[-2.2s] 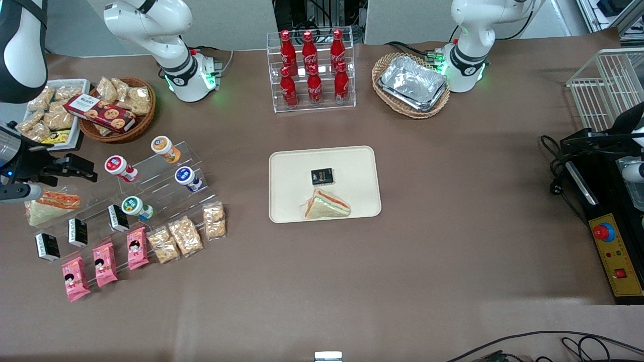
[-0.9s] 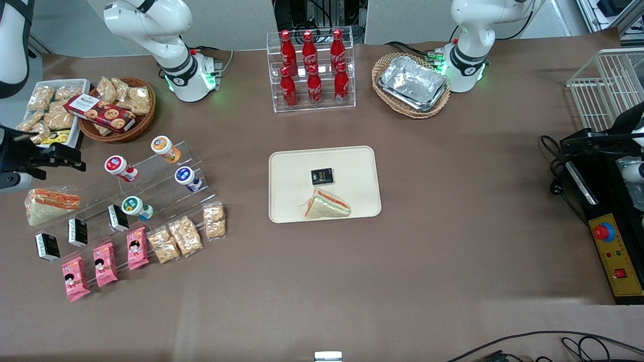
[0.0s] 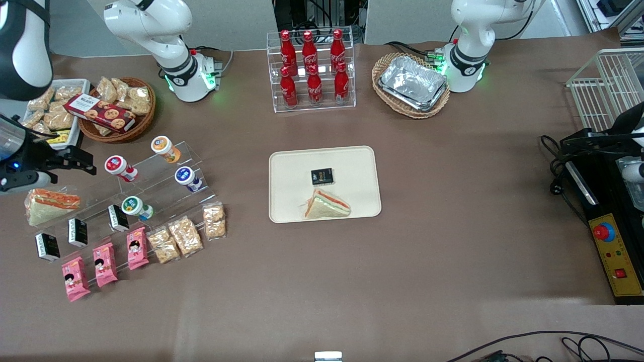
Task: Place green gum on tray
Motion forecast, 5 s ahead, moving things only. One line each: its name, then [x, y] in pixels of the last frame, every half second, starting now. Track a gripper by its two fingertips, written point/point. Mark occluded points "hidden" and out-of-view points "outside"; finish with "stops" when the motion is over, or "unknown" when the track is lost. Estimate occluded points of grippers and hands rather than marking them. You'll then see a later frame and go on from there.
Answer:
gripper: [59, 179]/[94, 172] [77, 194]/[110, 187] [97, 202]/[128, 195] [109, 205]/[138, 198] [115, 207]/[144, 201] [118, 209]/[146, 203] [120, 210]/[148, 204] [121, 210]/[148, 204] [126, 210]/[146, 206] [128, 210]/[145, 206] [123, 207]/[141, 203]

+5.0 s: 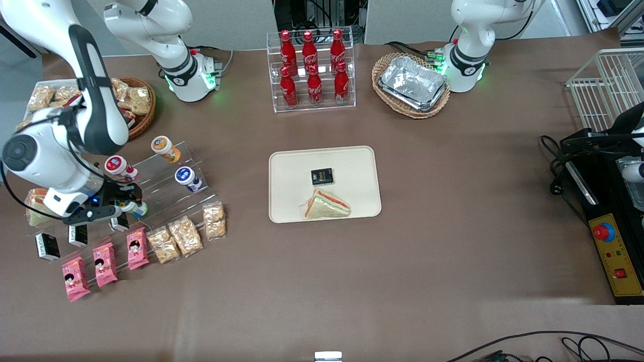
green gum bottle: [133, 206] [163, 185] [194, 163] [226, 149] [264, 163] [278, 174] [284, 173] stops
gripper: [122, 206]/[139, 202] [114, 185]/[134, 180] [148, 159]/[169, 156] [217, 139]/[237, 140] [257, 155]/[275, 158] [268, 168]/[284, 171] [276, 168]/[291, 171] [279, 170]/[294, 173] [279, 170]/[294, 173] stops

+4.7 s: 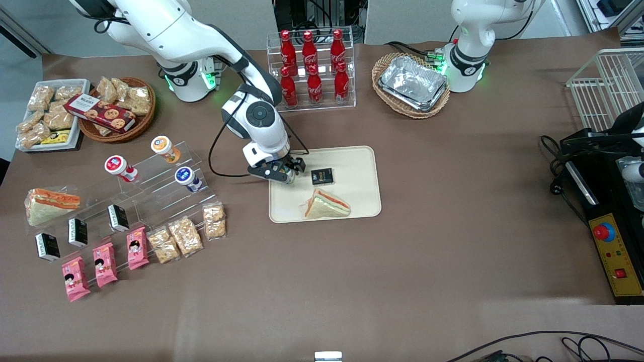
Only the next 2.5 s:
gripper: [275, 168]/[298, 173] [275, 169]/[299, 174] [252, 163]/[279, 168] [206, 157]/[238, 161] [140, 166]/[173, 167] [84, 174]/[119, 172]

